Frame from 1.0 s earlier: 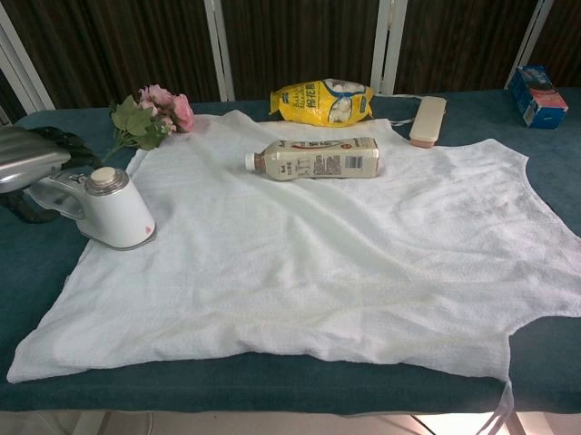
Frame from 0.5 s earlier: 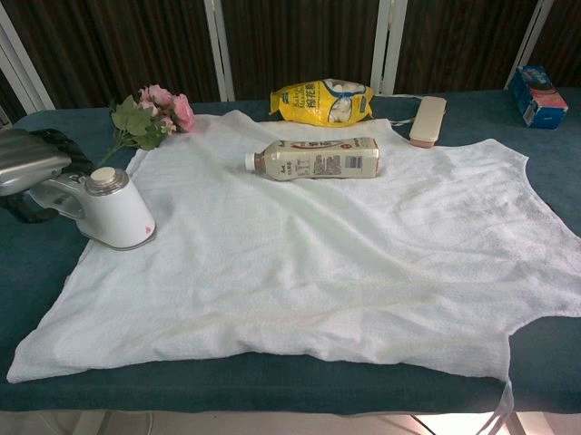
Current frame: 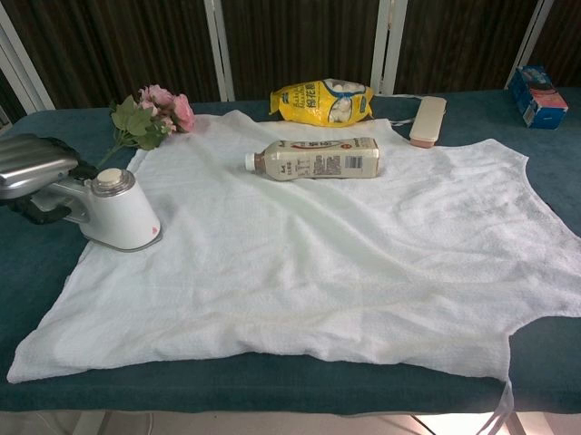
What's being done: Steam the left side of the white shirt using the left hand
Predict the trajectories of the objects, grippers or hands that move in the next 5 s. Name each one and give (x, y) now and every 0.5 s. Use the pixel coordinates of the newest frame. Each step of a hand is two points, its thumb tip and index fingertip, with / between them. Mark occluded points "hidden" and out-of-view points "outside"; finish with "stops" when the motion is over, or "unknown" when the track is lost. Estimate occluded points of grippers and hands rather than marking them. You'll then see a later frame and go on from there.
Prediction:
white handheld steam iron: (103, 208) (110, 206) (113, 208) (124, 168) (163, 153) (219, 184) (225, 198) (208, 186) (185, 178) (190, 203) (169, 188)
left robot hand: (69, 210)/(99, 176) (83, 209)/(106, 176) (90, 212)/(110, 179) (102, 176)/(117, 137) (145, 160)/(157, 123) (204, 187)/(212, 154) (210, 202)/(217, 167) (193, 190)/(201, 155) (170, 183)/(178, 148) (174, 208)/(183, 173) (151, 195)/(163, 153)

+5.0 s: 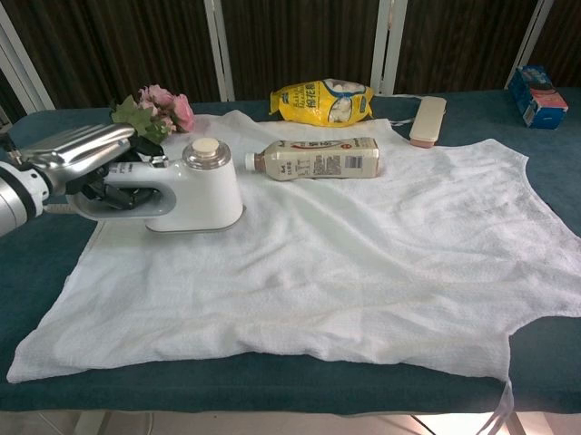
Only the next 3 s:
white handheld steam iron: (169, 188) (136, 165) (131, 205) (103, 161) (68, 178) (77, 190) (80, 195)
left robot hand: (151, 195)/(163, 153) (123, 169)/(133, 136) (115, 208)/(125, 173) (86, 169)/(95, 133) (48, 183)/(55, 150) (61, 205)/(72, 138) (30, 211)/(32, 129)

